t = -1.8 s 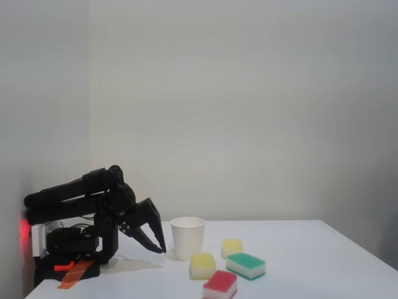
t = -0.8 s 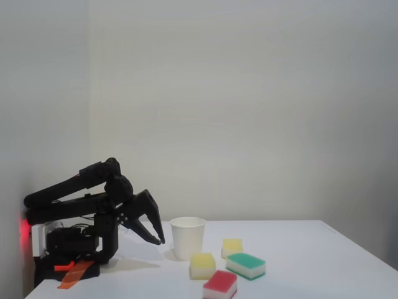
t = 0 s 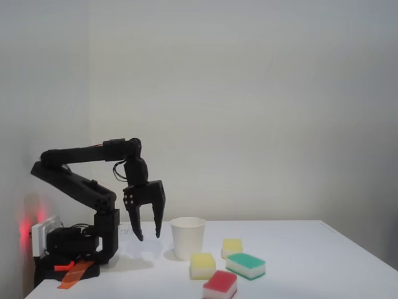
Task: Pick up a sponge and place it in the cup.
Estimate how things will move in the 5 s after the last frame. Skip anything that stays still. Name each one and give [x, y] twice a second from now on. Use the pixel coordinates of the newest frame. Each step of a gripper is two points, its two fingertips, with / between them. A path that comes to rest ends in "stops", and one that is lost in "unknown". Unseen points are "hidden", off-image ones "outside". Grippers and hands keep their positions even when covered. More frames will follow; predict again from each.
yellow and white sponge: [203, 266] [203, 266] [203, 266] [203, 266] [203, 266] [203, 266] [203, 257] [205, 235] [207, 214] [200, 211] [192, 212]
black robot gripper: [141, 240]/[158, 237] [147, 241]/[165, 239] [149, 248]/[173, 246] [161, 251]/[190, 249] [174, 252]/[206, 249] [182, 258]/[215, 254] [186, 256]/[216, 253] [192, 232]/[215, 230] [197, 208]/[214, 207] [191, 206]/[205, 205] [184, 207]/[197, 207]

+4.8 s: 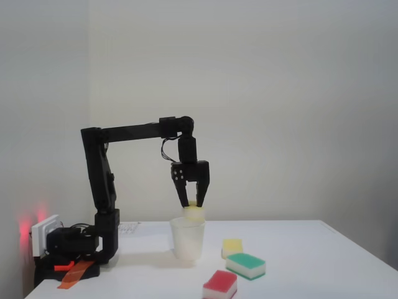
yellow and white sponge: [194, 212] [189, 212] [186, 213] [177, 218] [180, 219] [188, 230] stops
black robot gripper: [186, 207]/[199, 207] [182, 207]/[194, 207] [178, 207]/[191, 206] [164, 217]/[190, 213] [168, 217]/[192, 213] [179, 214]/[194, 211] [194, 203]/[200, 203] [177, 210]/[181, 210] [156, 232]/[160, 232] [159, 245]/[163, 244] [160, 253]/[165, 252]

